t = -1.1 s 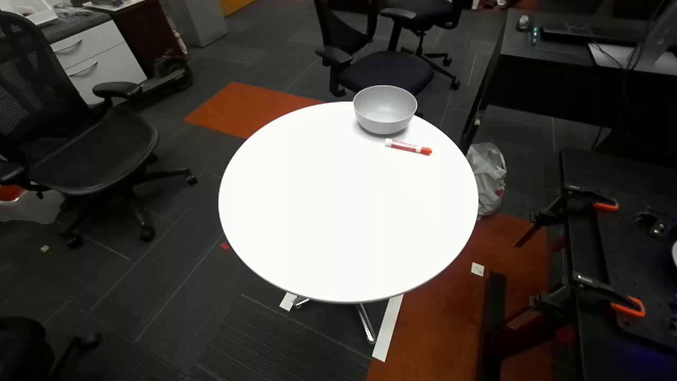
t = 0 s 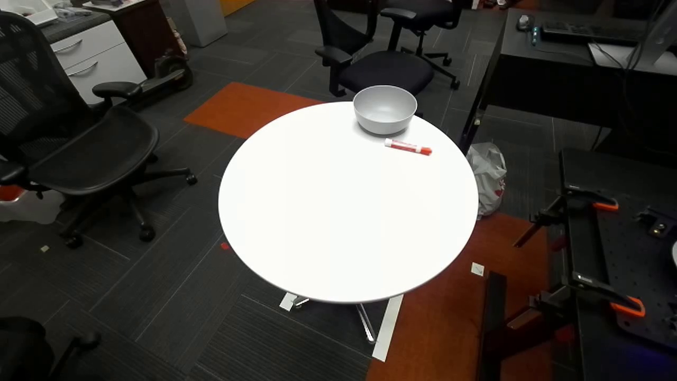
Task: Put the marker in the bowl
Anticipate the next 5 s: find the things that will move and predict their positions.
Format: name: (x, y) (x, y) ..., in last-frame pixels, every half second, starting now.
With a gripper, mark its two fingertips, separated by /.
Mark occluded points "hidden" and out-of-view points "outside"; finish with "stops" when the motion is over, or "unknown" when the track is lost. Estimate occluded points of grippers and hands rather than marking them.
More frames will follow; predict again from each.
red and white marker: (408, 147) (408, 147) (408, 147) (408, 147) (408, 147) (408, 147) (408, 147) (409, 144) (404, 139) (399, 133) (394, 128)
gripper: outside (515, 36)/(511, 54) (486, 83)/(479, 105) (464, 111)/(453, 132) (442, 116)/(429, 135) (429, 118)/(417, 137) (424, 126)/(412, 146) (418, 135)/(411, 148) (413, 142)/(411, 147) (405, 145)/(404, 150) (395, 128)/(394, 133)

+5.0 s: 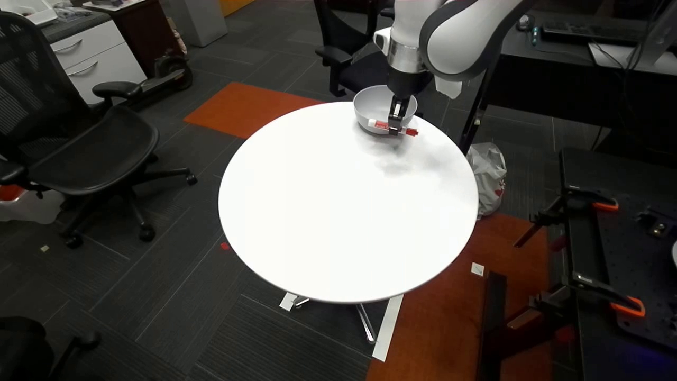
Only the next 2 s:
red and white marker: (394, 128) (390, 103) (390, 83) (388, 81) (386, 88)
gripper: (395, 128)/(394, 133) (392, 102)/(389, 107) (393, 82)/(390, 86) (392, 79)/(389, 83) (389, 91)/(385, 95)

